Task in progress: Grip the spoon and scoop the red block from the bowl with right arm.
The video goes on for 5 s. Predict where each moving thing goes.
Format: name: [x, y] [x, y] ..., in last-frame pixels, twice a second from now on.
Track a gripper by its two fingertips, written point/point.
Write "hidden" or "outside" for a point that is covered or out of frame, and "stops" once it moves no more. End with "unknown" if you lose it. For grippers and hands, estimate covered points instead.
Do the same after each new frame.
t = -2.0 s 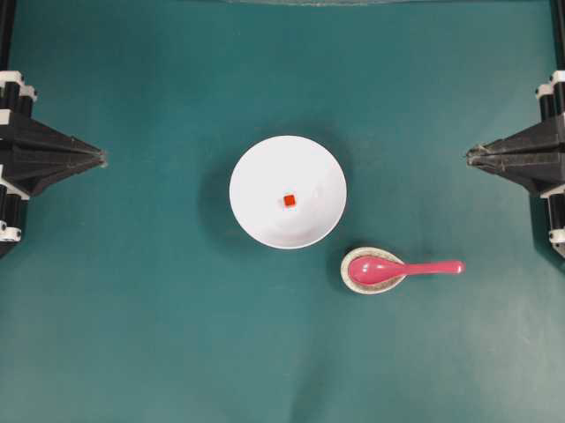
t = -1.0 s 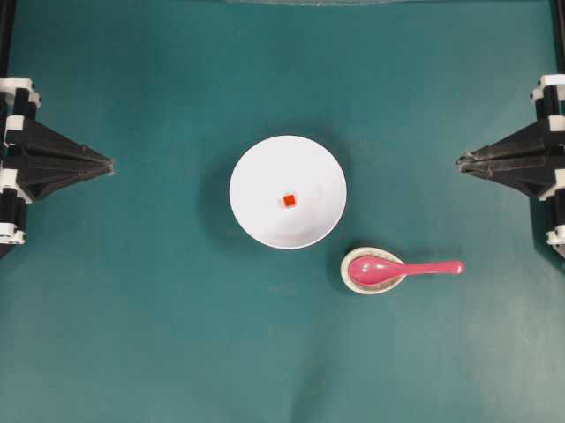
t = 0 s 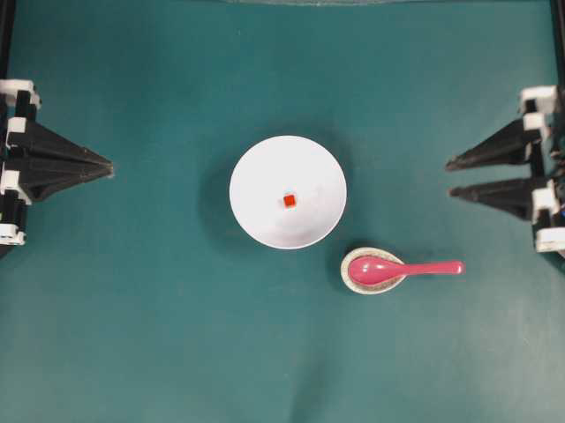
robot's right gripper: [457, 205]/[452, 152] [440, 262]/[430, 215] [422, 278]/[416, 235] [427, 281]/[421, 239] [430, 286]/[424, 245] [427, 286]/[422, 245] [427, 286]/[422, 245] [428, 287]/[422, 248] [428, 286]/[423, 251] [428, 284]/[423, 253] [423, 284]/[418, 253]

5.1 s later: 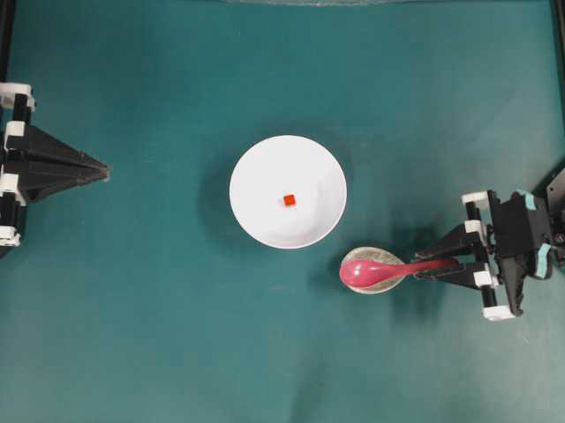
pink spoon: [389, 270] [386, 246] [381, 199] [363, 193] [344, 197] [325, 200] [329, 198] [327, 196] [314, 192] [296, 187] [285, 185]
small red block: [290, 201] [290, 201] [290, 201] [290, 201] [290, 201] [290, 201] [290, 201] [287, 200] [277, 198] [260, 193] [250, 190]
robot's right gripper: [422, 283]/[418, 252] [421, 261]/[418, 229] [415, 209]/[415, 177] [398, 200]/[397, 166] [358, 204]/[359, 173] [347, 204]/[347, 173] [347, 195]/[348, 165] [347, 199]/[348, 169] [332, 195]/[334, 165] [311, 189]/[313, 159] [300, 191]/[303, 160]

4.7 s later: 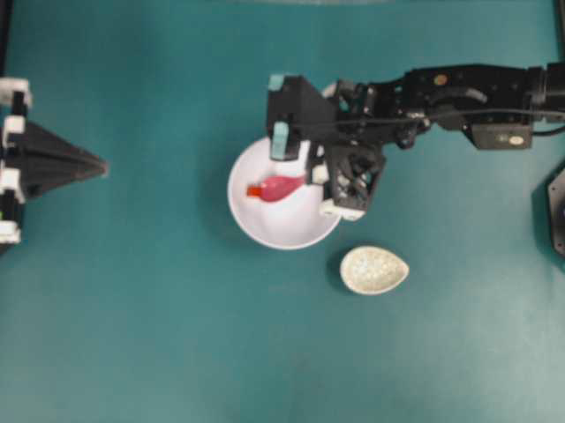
pink spoon: [290, 185] [281, 185] [279, 185] [285, 182] [295, 174] [311, 182] [307, 174] [308, 169] [312, 166] stops
small red block: [254, 191] [247, 190] [250, 189] [253, 185] [265, 175] [280, 181] [274, 171] [273, 166] [276, 165] stops
robot's right gripper: [306, 188]/[308, 158] [296, 189]/[299, 159] [296, 189]/[298, 159] [303, 188]/[306, 157] [319, 183]/[323, 151] [336, 195]/[341, 165] [337, 190]/[344, 160] [339, 180]/[344, 147] [346, 180]/[351, 146] stops

